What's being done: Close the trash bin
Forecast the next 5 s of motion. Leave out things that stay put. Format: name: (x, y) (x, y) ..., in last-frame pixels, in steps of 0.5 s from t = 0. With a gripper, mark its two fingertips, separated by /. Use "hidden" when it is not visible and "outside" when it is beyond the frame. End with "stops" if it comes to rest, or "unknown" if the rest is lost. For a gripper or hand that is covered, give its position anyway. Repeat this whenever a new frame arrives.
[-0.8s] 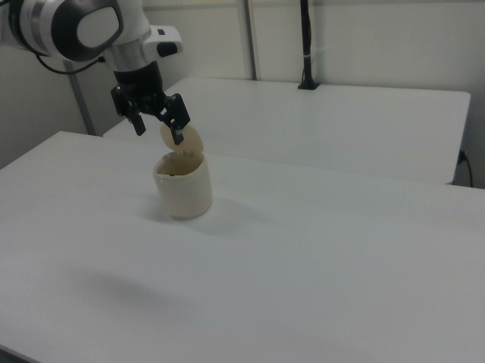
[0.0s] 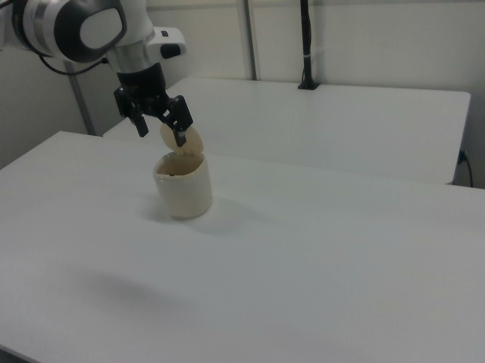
cream trash bin lid: (182, 138) (182, 138) (182, 138) (182, 138) (182, 138) (182, 138) (182, 139) (181, 149) (179, 160) (179, 164) (179, 164)
gripper: (181, 143)/(146, 134) (180, 144)/(150, 133) (179, 107)/(167, 84) (183, 102)/(182, 86) (186, 105)/(186, 105) (182, 116)/(182, 116) (182, 122)/(181, 122) (179, 134)/(179, 134) (178, 160)/(178, 159) (176, 166)/(176, 166) (180, 145)/(180, 145)

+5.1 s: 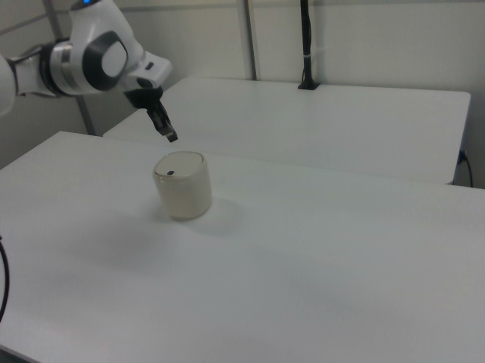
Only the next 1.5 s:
gripper: (175, 139)/(175, 138) (152, 141)/(142, 127) (148, 142)/(121, 134) (168, 144)/(133, 140)

